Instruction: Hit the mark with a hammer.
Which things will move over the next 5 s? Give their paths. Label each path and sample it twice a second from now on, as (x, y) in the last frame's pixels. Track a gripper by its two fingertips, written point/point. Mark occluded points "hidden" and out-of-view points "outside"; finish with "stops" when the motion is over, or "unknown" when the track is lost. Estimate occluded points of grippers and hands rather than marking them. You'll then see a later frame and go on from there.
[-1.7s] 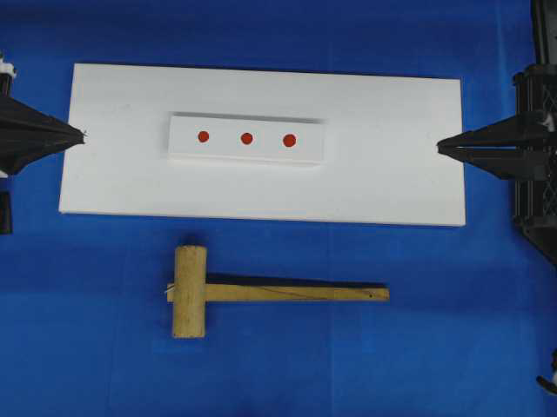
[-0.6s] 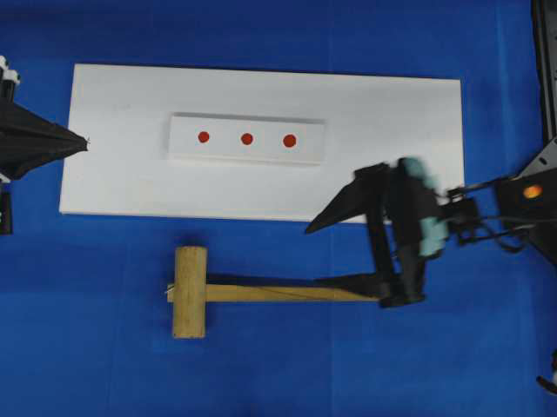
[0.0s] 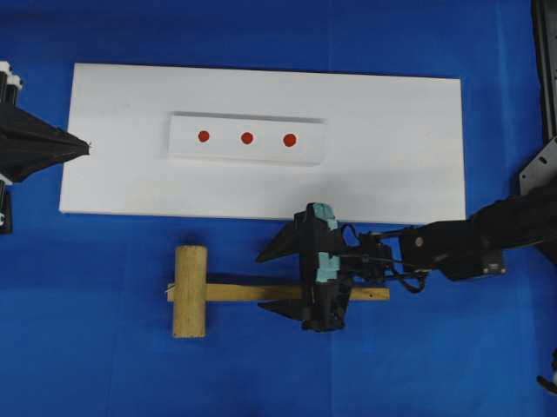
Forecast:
wooden mallet: (278, 292) (278, 292) (278, 293) (279, 288) (279, 254) (278, 158) (272, 138) (262, 133) stops
robot's left gripper: (86, 143)/(85, 147) (86, 144)/(85, 149) (86, 144)/(85, 149) (86, 146)/(86, 150) (86, 146)/(85, 150) (86, 146)/(85, 150) (86, 146)/(85, 150) (85, 145)/(85, 150) (85, 145)/(85, 149) (89, 114)/(80, 175) (113, 100)/(109, 168)
robot's right gripper: (258, 308)/(261, 255) (258, 308)/(260, 271) (258, 297)/(259, 289) (255, 293)/(255, 283) (258, 261)/(257, 251) (252, 157)/(254, 147) (248, 144)/(248, 133) (241, 130)/(240, 121) (238, 122)/(238, 112) stops

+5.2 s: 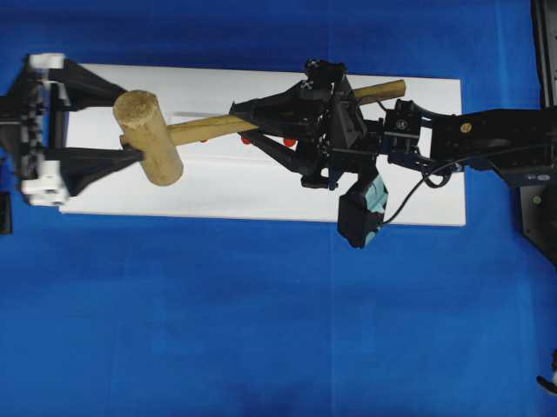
wooden mallet: (259, 131) (259, 130) (259, 130) (258, 129) (258, 129) (259, 131) (259, 133) (259, 136) (259, 135) (264, 133) (288, 133)
robot's left gripper: (143, 92)/(143, 159) (183, 95)/(185, 160) (188, 112)/(189, 145) (186, 112)/(188, 145) (187, 114)/(188, 148) (187, 119)/(188, 156) (187, 122)/(187, 158) (187, 125)/(187, 162) (186, 121)/(187, 158) (184, 102)/(186, 170) (135, 107)/(135, 173)
robot's right gripper: (239, 125)/(238, 116) (239, 123)/(238, 113) (239, 121)/(238, 111) (236, 138)/(233, 96) (247, 156)/(245, 81) (262, 165)/(269, 91) (266, 151)/(270, 104) (269, 136)/(270, 127) (269, 135)/(270, 126) (272, 130)/(272, 124) (309, 133)/(309, 127)

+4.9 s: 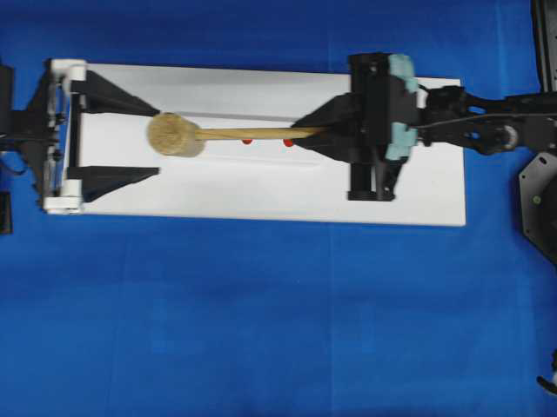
wooden mallet: (283, 135) (303, 129) (295, 104) (288, 113) (287, 124) (316, 114) (328, 126) (333, 129) (375, 109) (389, 135) (389, 128)
robot's left gripper: (159, 107)/(159, 173) (73, 110)/(70, 176) (64, 114)/(61, 180) (64, 115)/(61, 180) (65, 115)/(62, 180) (64, 113)/(62, 177) stops
robot's right gripper: (297, 135)/(298, 130) (315, 133)/(316, 128) (305, 109)/(306, 103) (296, 109)/(297, 103) (296, 143)/(297, 138) (323, 126)/(324, 121) (336, 142)/(338, 137) (341, 141)/(343, 136) (384, 126)/(385, 121) (394, 149)/(396, 145) (388, 143)/(389, 138)

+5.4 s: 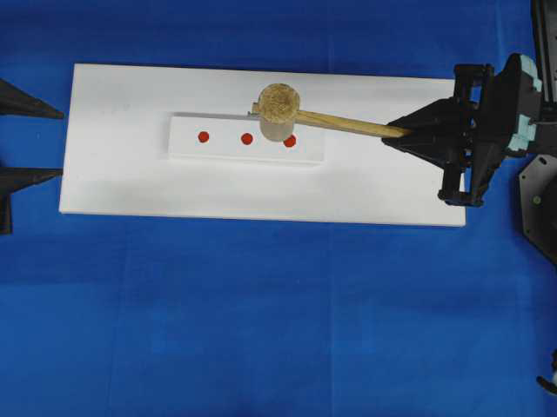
wooden mallet: (390, 122) (332, 140) (295, 146) (265, 149) (265, 149) (265, 148) (265, 145) (266, 144) (268, 146) (272, 154) (271, 167)
robot's left gripper: (64, 111)/(62, 175) (64, 111)/(62, 175) (64, 111)/(62, 175) (89, 105)/(89, 171) (163, 118)/(162, 187) (195, 114)/(196, 182) (195, 125)/(197, 160) (195, 125)/(196, 160) (195, 127)/(198, 159) (201, 154)/(208, 169) (200, 166)/(208, 171)
robot's right gripper: (388, 137)/(389, 132) (340, 150)/(341, 145) (278, 158)/(279, 153) (277, 156)/(278, 151) (276, 155)/(277, 150) (276, 155)/(277, 150) (276, 155)/(277, 149) (272, 172)/(279, 134) (271, 184)/(280, 119) (271, 179)/(277, 110) (270, 182)/(274, 115)

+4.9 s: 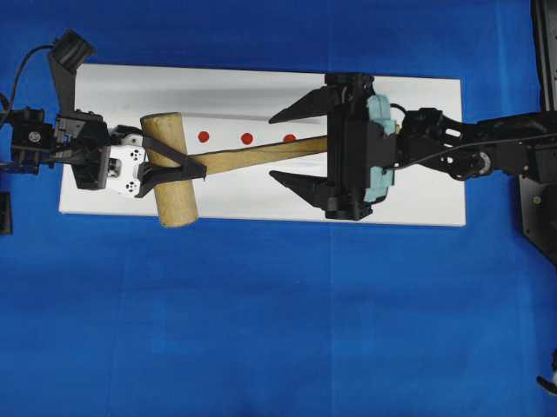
wooden mallet: (272, 165) (271, 172) (270, 170) (273, 167) (300, 163) (323, 159) (314, 202) (297, 275) (285, 284) (278, 289) (277, 289)
robot's left gripper: (201, 163)/(209, 168) (200, 172)/(207, 177) (199, 166)/(207, 170) (195, 164)/(210, 173) (162, 168)/(178, 177) (120, 167)/(133, 177) (124, 150)/(128, 191) (123, 127)/(126, 178) (118, 125)/(120, 176) (116, 116)/(120, 167) (115, 111)/(120, 160)
robot's right gripper: (271, 180)/(275, 112) (267, 163)/(268, 139) (268, 160)/(268, 150) (267, 163)/(267, 154) (296, 160)/(296, 151) (319, 157)/(320, 148) (307, 210)/(308, 201) (292, 280)/(293, 271) (279, 288)/(280, 279) (270, 295)/(272, 287) (272, 303)/(274, 285)

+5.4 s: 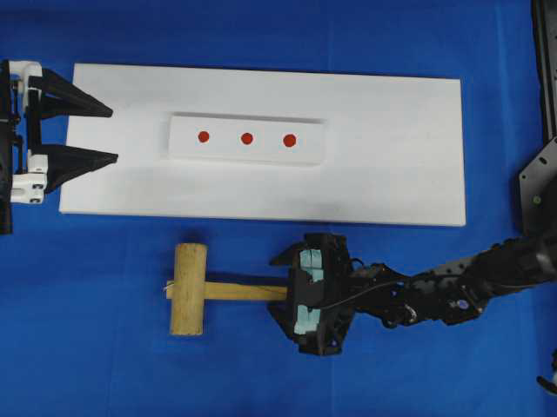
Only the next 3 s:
robot's left gripper: (114, 110)/(120, 160) (108, 106)/(113, 157) (108, 106)/(112, 157) (103, 112)/(103, 169) (72, 113)/(69, 174) (62, 124)/(59, 183) (63, 126)/(59, 184)
robot's right gripper: (267, 317)/(276, 265) (274, 305)/(278, 243) (278, 180)/(294, 120) (315, 160)/(327, 99) (423, 161)/(432, 100) (446, 174)/(455, 120) (447, 173)/(455, 121)

